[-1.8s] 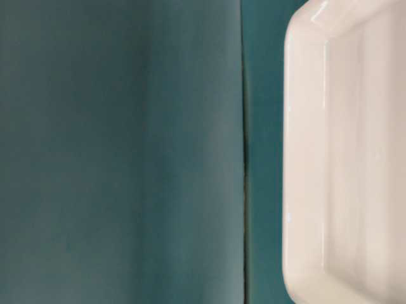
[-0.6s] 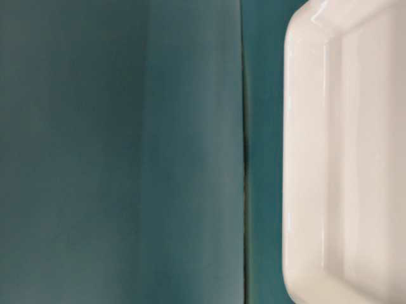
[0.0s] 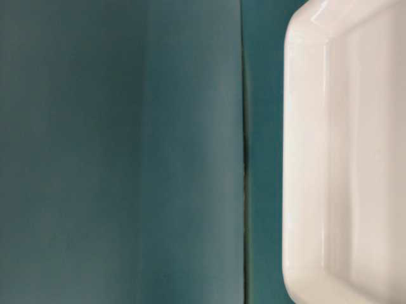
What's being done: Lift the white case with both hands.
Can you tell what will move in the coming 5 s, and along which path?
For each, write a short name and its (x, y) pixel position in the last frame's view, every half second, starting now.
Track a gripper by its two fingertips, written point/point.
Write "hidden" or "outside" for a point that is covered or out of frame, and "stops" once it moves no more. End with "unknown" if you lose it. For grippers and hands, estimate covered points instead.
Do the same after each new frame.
white plastic case: (348, 152) (348, 152) (348, 152) (348, 152) (348, 152) (347, 151) (343, 150) (312, 149) (254, 149) (160, 148) (36, 144)
right gripper: outside outside (306, 9)/(301, 13) (313, 18)/(306, 22) (338, 9)/(330, 13) outside outside outside outside outside outside

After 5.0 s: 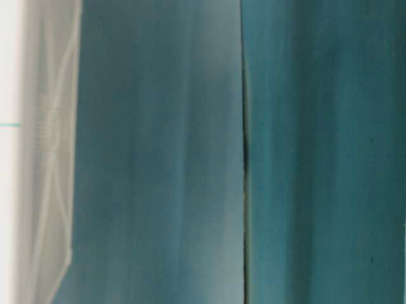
white plastic case: (36, 144) hidden hidden hidden (76, 149) (183, 148) (297, 147) (333, 151) (346, 152) (350, 152) (345, 148)

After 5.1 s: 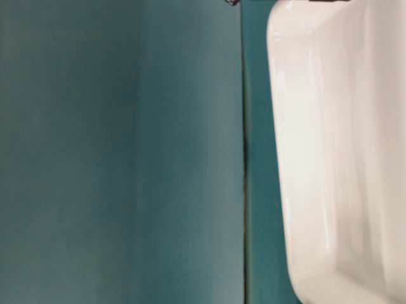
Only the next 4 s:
right gripper: (350, 0)/(334, 1) (348, 0)/(331, 1) (216, 8)/(210, 13) outside outside outside outside outside outside

